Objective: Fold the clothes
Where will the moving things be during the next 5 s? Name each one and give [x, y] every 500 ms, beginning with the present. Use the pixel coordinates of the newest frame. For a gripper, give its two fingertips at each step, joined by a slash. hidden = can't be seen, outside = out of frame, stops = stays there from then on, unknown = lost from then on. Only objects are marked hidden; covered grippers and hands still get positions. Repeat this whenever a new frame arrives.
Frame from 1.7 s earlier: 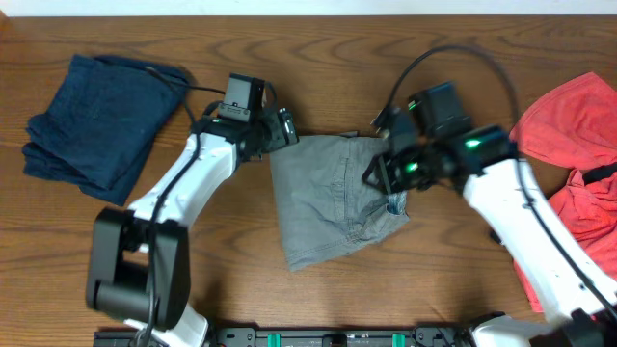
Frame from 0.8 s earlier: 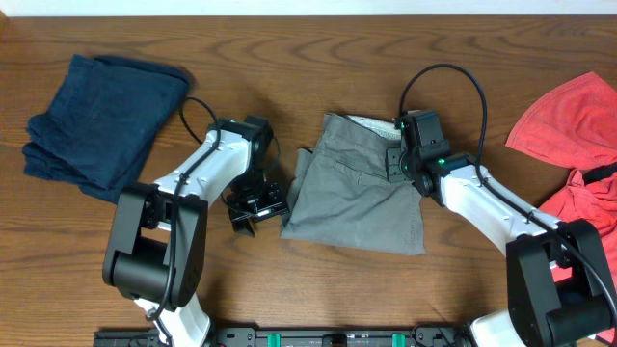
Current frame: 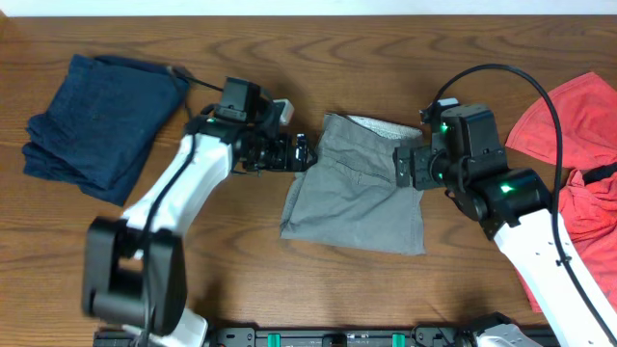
grey folded shorts: [358, 188] [360, 188] [362, 188] [186, 92] [111, 76] [107, 106] [107, 120] [106, 122] [104, 125] [101, 130] [98, 130]
robot's left gripper: [280, 159]/[317, 159] [305, 180]/[333, 176] [330, 182]/[331, 182] [188, 44]/[189, 44] [82, 83]/[83, 82] [92, 109]/[92, 108] [71, 142]/[75, 129] [52, 101]/[59, 80] [76, 146]/[81, 129] [95, 165]/[100, 147] [62, 88]/[85, 65]
robot's right gripper: [396, 156]/[446, 149] [398, 161]/[447, 156] [397, 161]/[447, 157] [398, 164]/[448, 161] [398, 164]/[448, 161] [398, 164]/[448, 161] [400, 163]/[450, 160] [400, 163]/[450, 160] [400, 164]/[450, 161] [401, 167]/[452, 164] [404, 159]/[455, 159]

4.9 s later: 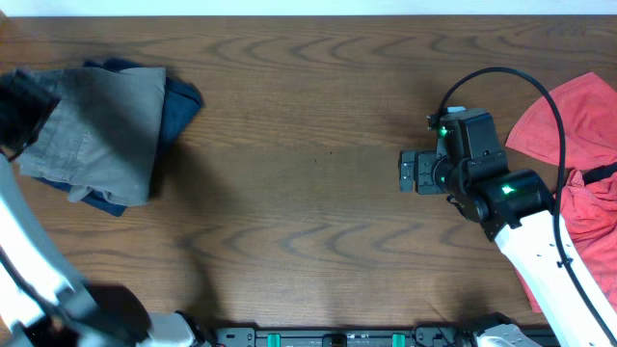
robot's left gripper: [46, 106]/[61, 83] [180, 131]/[230, 121] [168, 190]/[224, 184] [133, 227]/[197, 224] [122, 257]/[189, 256] stops
robot's right gripper: [402, 162]/[452, 160] [418, 142]/[465, 152] [423, 215]/[473, 228] [426, 199]/[477, 209] [439, 202]/[490, 215] [442, 211]/[494, 224] [469, 207]/[514, 229] [480, 181]/[524, 195] [465, 188]/[513, 197] [455, 192]/[507, 194] [455, 192]/[507, 194]

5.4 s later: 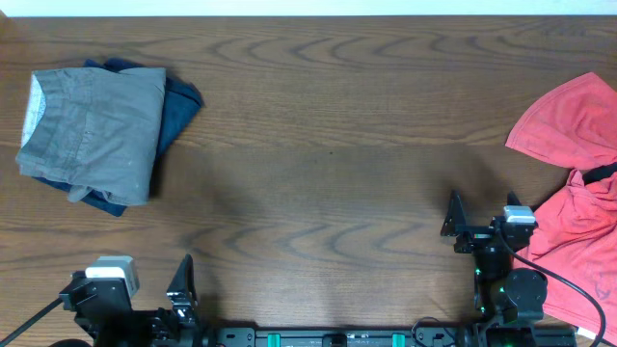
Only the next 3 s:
robot's left gripper: [123, 257]/[189, 256] [131, 252]/[189, 239] [145, 213]/[197, 204] [152, 199]/[202, 191] [158, 199]/[206, 192] stops

